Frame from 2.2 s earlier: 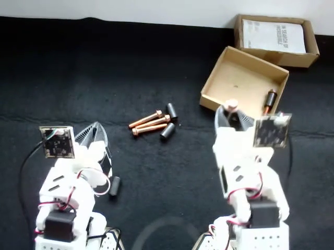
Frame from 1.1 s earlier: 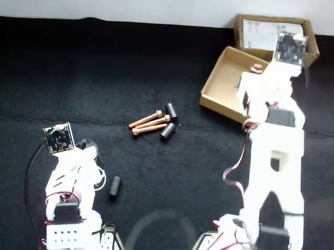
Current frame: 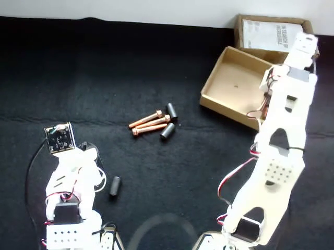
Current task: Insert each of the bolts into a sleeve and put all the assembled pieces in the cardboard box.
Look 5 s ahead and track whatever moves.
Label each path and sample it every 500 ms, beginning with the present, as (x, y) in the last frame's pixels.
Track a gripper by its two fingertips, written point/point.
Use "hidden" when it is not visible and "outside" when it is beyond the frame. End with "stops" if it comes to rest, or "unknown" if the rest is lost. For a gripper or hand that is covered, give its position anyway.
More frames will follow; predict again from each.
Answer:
copper bolt: (149, 129) (149, 129) (149, 129) (149, 129) (149, 129) (149, 129) (149, 129) (146, 125) (144, 123) stops
copper bolt: (146, 119) (146, 119) (146, 119) (146, 119) (146, 119) (146, 119) (146, 119) (142, 114) (139, 111) stops
copper bolt: (153, 122) (153, 122) (153, 122) (153, 122) (153, 122) (153, 122) (153, 122) (149, 117) (146, 113) stops
right gripper: (273, 85)/(282, 88) (254, 89)/(265, 91) (250, 81)/(266, 83) (235, 96)/(250, 97) (220, 111)/(235, 110) (196, 128)/(211, 126) (178, 133)/(191, 132) (167, 123)/(180, 123) (158, 120)/(171, 120) (153, 120)/(166, 120) (151, 120)/(164, 120)

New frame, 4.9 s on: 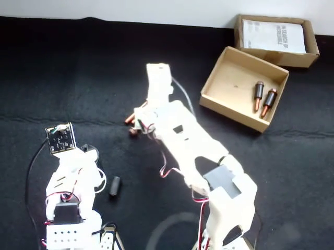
left gripper: (85, 145)/(88, 145) (85, 145)/(88, 145) (85, 145)/(88, 145) (85, 145)/(88, 145) (89, 150)/(92, 150) (93, 155)/(96, 155) (100, 159)/(103, 159) (110, 159)/(113, 160) (121, 160)/(124, 160) (130, 129)/(135, 130) (137, 123)/(153, 122)
right gripper: (150, 120)/(163, 120) (154, 120)/(165, 120) (159, 122)/(168, 121) (165, 124)/(174, 123) (198, 145)/(208, 144) (232, 165)/(243, 165) (260, 179)/(271, 181) (281, 186)/(291, 190) (302, 192)/(311, 199) (315, 205)/(322, 213) (318, 208)/(326, 217)

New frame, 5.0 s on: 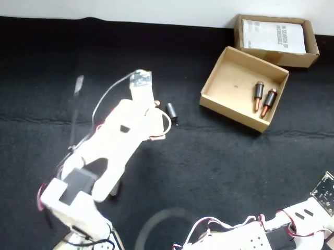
black sleeve: hidden hidden hidden hidden hidden hidden hidden hidden hidden (241, 153) (231, 151)
copper bolt: hidden (132, 108) (130, 106) (129, 104) (129, 104) (130, 102) (129, 103) (124, 109) (120, 120) (123, 129) (129, 140)
copper bolt: hidden (133, 100) (130, 94) hidden (128, 90) (128, 88) (128, 88) (128, 88) (128, 88) (128, 88) hidden
copper bolt: (146, 113) (141, 105) (138, 98) (137, 95) stops
left gripper: (137, 123)/(153, 122) (122, 114)/(137, 109) (112, 109)/(126, 101) (117, 105)/(132, 96) (117, 108)/(132, 98) (115, 106)/(127, 97) (112, 104)/(123, 95) (113, 103)/(121, 96) (114, 109)/(122, 107) (119, 118)/(127, 118) (126, 129)/(134, 129)
right gripper: (318, 208)/(326, 217) (317, 207)/(325, 215) (316, 205)/(323, 213) (314, 202)/(321, 210) (313, 201)/(320, 209) (313, 200)/(320, 208) (313, 200)/(320, 208) (311, 198)/(319, 206) (275, 171)/(285, 175) (242, 152)/(253, 154) (225, 148)/(237, 149)

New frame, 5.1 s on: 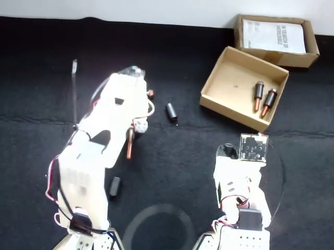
black sleeve: (229, 151) (236, 152) (236, 152) (236, 152) (233, 145) (225, 131) (213, 127) (204, 132) (194, 138) (192, 140) (195, 139)
copper bolt: (130, 142) (130, 144) (130, 144) (130, 143) (132, 135) (135, 117) (144, 106) (163, 104) (181, 102) (190, 104) (193, 109)
left gripper: (128, 131)/(135, 132) (128, 133)/(135, 133) (127, 132)/(135, 133) (126, 131)/(134, 132) (128, 123)/(135, 124) (131, 106)/(138, 105) (140, 95)/(148, 95) (158, 93)/(166, 94) (177, 92)/(185, 93) (186, 94)/(195, 96) (190, 99)/(198, 101)
right gripper: (223, 147)/(234, 148) (231, 147)/(242, 149) (231, 147)/(242, 149) (231, 147)/(242, 149) (228, 140)/(240, 142) (218, 126)/(231, 126) (207, 122)/(219, 121) (197, 128)/(210, 126) (188, 134)/(200, 131) (186, 136)/(198, 133) (189, 135)/(200, 133)

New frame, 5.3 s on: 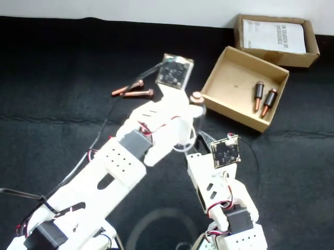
black sleeve: (197, 139) (200, 137) (201, 136) (204, 135) (216, 128) (229, 121) (241, 80) hidden hidden (236, 86) (236, 88)
copper bolt: (195, 113) (197, 127) (200, 131) (204, 135) (215, 131) (229, 123) (241, 83) (249, 58) (250, 71) (239, 88) (234, 93)
left gripper: (192, 103)/(200, 105) (193, 120)/(202, 122) (190, 123)/(202, 132) (173, 127)/(207, 143) (139, 129)/(163, 139) (103, 130)/(106, 130) (96, 131)/(99, 131) (97, 136)/(100, 136) (98, 139)/(101, 139) (98, 139)/(101, 139) (93, 139)/(97, 139)
right gripper: (190, 135)/(202, 132) (194, 133)/(206, 131) (195, 131)/(207, 129) (198, 130)/(211, 128) (208, 123)/(223, 122) (221, 114)/(236, 114) (234, 74)/(249, 76) (243, 52)/(256, 54) (246, 65)/(257, 69) (236, 81)/(246, 84) (226, 76)/(240, 80)

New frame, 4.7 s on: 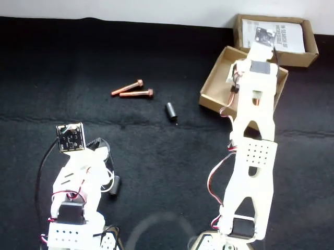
black sleeve: (236, 86) (236, 90) stops
left gripper: (98, 139)/(101, 139) (91, 139)/(94, 139) (70, 148)/(73, 147) (29, 170)/(32, 168) (3, 187)/(6, 185) (1, 195)/(4, 193) stops
right gripper: (231, 84)/(242, 87) (222, 71)/(239, 75) (203, 81)/(222, 84) (169, 125)/(186, 123) (138, 161)/(153, 157) (114, 181)/(130, 178) (107, 187)/(123, 184) (108, 188)/(122, 185) (110, 180)/(119, 179) (112, 155)/(122, 154) (114, 130)/(124, 129)

